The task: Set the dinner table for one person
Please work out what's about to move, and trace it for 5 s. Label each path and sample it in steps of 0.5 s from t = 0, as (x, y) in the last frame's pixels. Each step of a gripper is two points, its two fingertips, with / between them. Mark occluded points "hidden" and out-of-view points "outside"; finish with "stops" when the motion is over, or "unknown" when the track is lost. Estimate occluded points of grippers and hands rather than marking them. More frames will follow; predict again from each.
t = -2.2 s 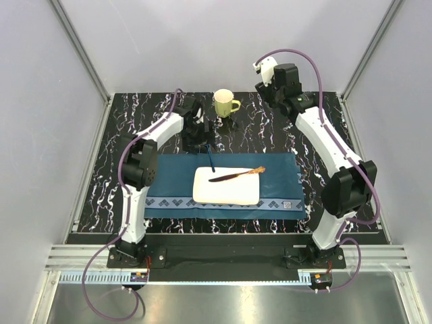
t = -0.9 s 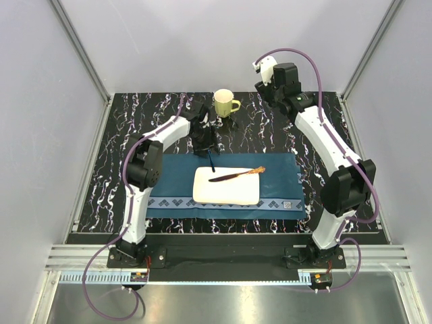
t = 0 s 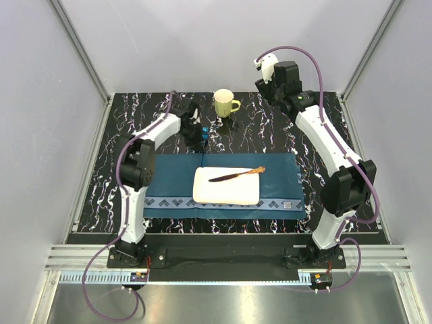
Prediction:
blue metal fork: (204, 144) (182, 146) (175, 164) (174, 176) (176, 179) stops
robot's left gripper: (205, 151)/(205, 151) (181, 151)/(181, 151) (175, 173)/(175, 173) (176, 182)/(176, 182) (179, 186)/(179, 186) (177, 187)/(179, 186) (170, 186)/(180, 183) (166, 183)/(177, 180) (174, 181)/(181, 181) (180, 180)/(180, 180) (185, 187)/(185, 187)

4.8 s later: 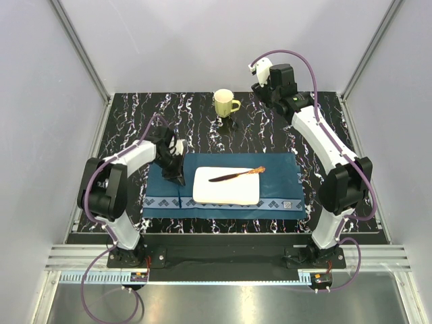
robot's left gripper: (185, 185)/(185, 185) (184, 192)/(184, 192) (181, 194)/(181, 194) (179, 194)/(179, 194) (179, 194)/(179, 194) (177, 194)/(177, 194) (187, 165)/(188, 165) (162, 113)/(183, 117) (148, 105)/(171, 113) (154, 119)/(175, 125) (157, 123)/(176, 130)
robot's right gripper: (265, 99)/(278, 89) (265, 99)/(278, 90) (265, 99)/(278, 90) (265, 99)/(278, 90) (265, 99)/(278, 90) (265, 99)/(278, 90) (263, 100)/(280, 89) (248, 127)/(264, 112) (259, 168)/(259, 146) (255, 158)/(252, 136) (237, 159)/(239, 140)

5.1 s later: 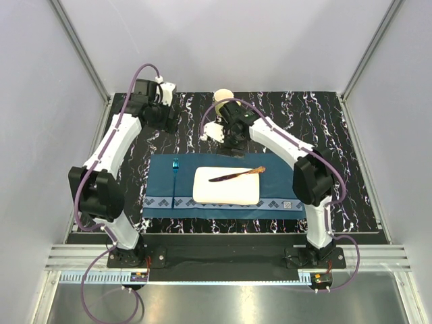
robot's left gripper: (157, 123)/(176, 130) (160, 144)/(173, 150) (178, 148)/(186, 154) (180, 140)/(191, 149) (177, 139)/(194, 151) (176, 136)/(193, 148) (175, 135)/(192, 148) (175, 134)/(192, 147) (175, 133)/(192, 145) (175, 132)/(192, 145) (173, 131)/(192, 142)
robot's right gripper: (236, 158)/(238, 140) (236, 154)/(239, 135) (242, 177)/(241, 156) (233, 198)/(230, 179) (239, 209)/(236, 193) (235, 207)/(234, 195) (233, 206)/(233, 196) (233, 206)/(233, 196) (233, 206)/(233, 195) (229, 203)/(228, 186) (215, 166)/(223, 143)

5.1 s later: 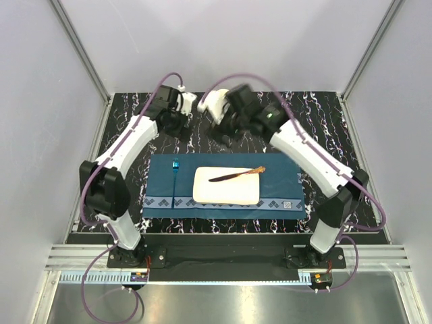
robot's left gripper: (169, 129)/(188, 139) (136, 122)/(158, 124) (124, 118)/(148, 120) (129, 119)/(152, 124) (162, 121)/(178, 136) (186, 140)/(194, 159) (199, 150)/(204, 170) (202, 155)/(206, 174) (203, 155)/(207, 174) (203, 158)/(207, 176) (203, 159)/(207, 177)
robot's right gripper: (218, 145)/(231, 123) (255, 89)/(276, 77) (266, 100)/(286, 88) (266, 113)/(284, 100) (266, 128)/(281, 113) (263, 160)/(270, 146) (262, 172)/(269, 157) (264, 170)/(271, 155) (268, 179)/(276, 164) (262, 173)/(270, 159) (260, 171)/(269, 158)

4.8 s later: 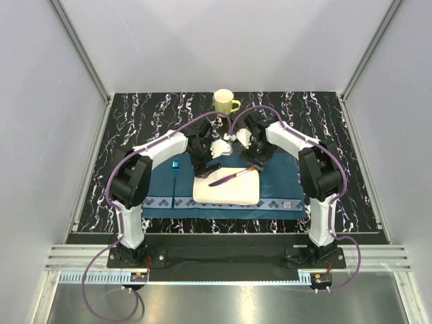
robot's left gripper: (203, 159)/(206, 177) (204, 160)/(208, 178) (205, 164)/(208, 181) (204, 168)/(207, 184) (204, 168)/(207, 185) (200, 163)/(205, 179) (184, 136)/(197, 150) (176, 136)/(192, 149) (170, 132)/(187, 144) (167, 131)/(185, 143) (165, 129)/(183, 141)
robot's right gripper: (260, 171)/(269, 158) (260, 171)/(270, 157) (262, 162)/(272, 147) (269, 143)/(280, 127) (272, 135)/(284, 119) (271, 136)/(283, 120) (269, 147)/(272, 127) (271, 153)/(267, 133) (265, 163)/(256, 144) (260, 171)/(252, 155) (257, 173)/(249, 157)

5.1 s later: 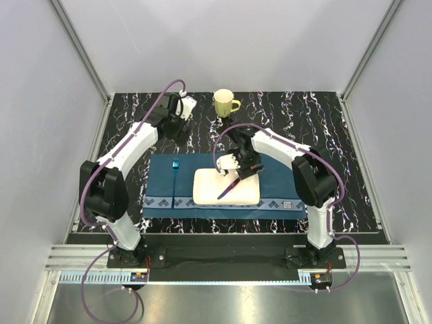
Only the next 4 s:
iridescent knife with gold handle: (238, 180) (238, 180) (238, 179) (234, 172) (234, 171) (232, 166) (231, 151) (255, 139) (271, 150)
robot's left gripper: (164, 127)/(183, 139) (158, 123)/(177, 136) (155, 122)/(174, 135) (153, 119)/(172, 132) (153, 118)/(173, 130) (154, 118)/(173, 131) (154, 119)/(174, 131) (153, 120)/(172, 132) (150, 124)/(170, 136)
robot's right gripper: (257, 173)/(249, 157) (256, 171)/(250, 159) (255, 167)/(250, 159) (253, 165)/(251, 160) (254, 164)/(251, 160) (252, 162)/(250, 158) (251, 153)/(251, 148) (268, 154)/(271, 151) (274, 169)/(279, 168)

